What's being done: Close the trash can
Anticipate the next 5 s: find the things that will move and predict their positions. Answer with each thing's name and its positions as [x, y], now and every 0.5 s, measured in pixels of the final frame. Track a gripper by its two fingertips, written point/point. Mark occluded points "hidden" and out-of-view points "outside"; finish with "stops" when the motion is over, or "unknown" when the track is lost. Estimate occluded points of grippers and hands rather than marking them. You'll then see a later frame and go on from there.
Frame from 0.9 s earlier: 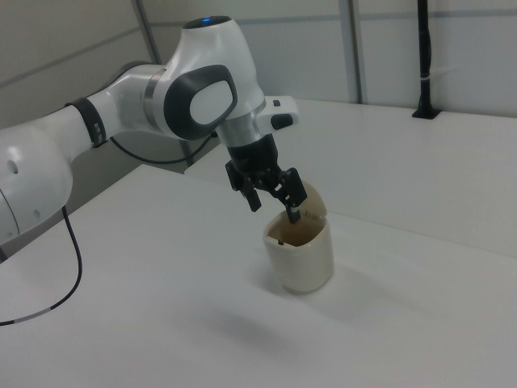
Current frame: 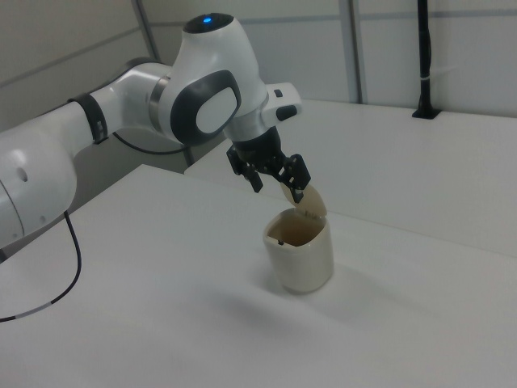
cream trash can lid: [304, 196] [304, 196] [304, 196] [303, 198] [300, 207] [297, 216] [296, 223] [296, 227] stops
gripper: [300, 200]/[262, 190] [300, 185]/[278, 180] [294, 174]/[294, 174] [301, 173]/[301, 173] [305, 176]/[304, 176] [294, 206]/[293, 206] [290, 227]/[290, 227] [288, 232]/[288, 232] [288, 233]/[288, 233] [288, 233]/[288, 233] [289, 228]/[288, 228]

